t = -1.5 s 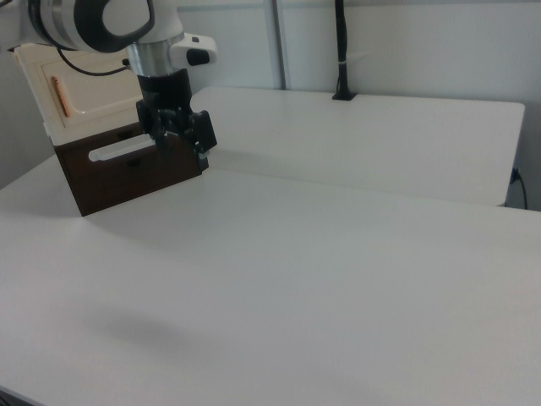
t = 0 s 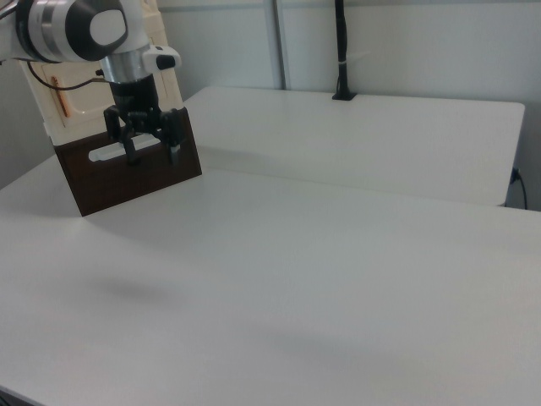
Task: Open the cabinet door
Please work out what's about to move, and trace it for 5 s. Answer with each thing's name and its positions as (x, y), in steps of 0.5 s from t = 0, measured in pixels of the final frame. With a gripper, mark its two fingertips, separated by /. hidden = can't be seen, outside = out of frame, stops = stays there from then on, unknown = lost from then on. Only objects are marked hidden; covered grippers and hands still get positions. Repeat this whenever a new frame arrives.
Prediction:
gripper: (174, 164)/(136, 160) (146, 125)/(107, 131) (102, 103)/(67, 115) (76, 91)/(44, 102) (73, 91)/(49, 99) (67, 94)/(57, 98) (64, 96)/(58, 98) (71, 106)/(64, 109) (123, 128)/(100, 132) (165, 128)/(121, 134) (78, 87)/(38, 83)

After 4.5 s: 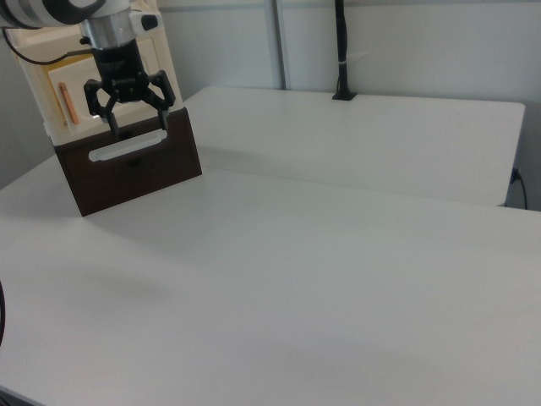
cream cabinet door with copper handle: (109, 85) (109, 85) (108, 85) (113, 85) (135, 87) (156, 89) (172, 88) (179, 86) stops
gripper: (165, 129)/(120, 134) (75, 86)/(35, 81) (56, 92)/(23, 87) (96, 85)/(66, 81) (131, 82)/(104, 81) (165, 81)/(136, 86) (185, 57)/(153, 63) (152, 89)/(112, 89) (158, 147)/(118, 144) (180, 162)/(142, 157) (193, 162)/(155, 154)

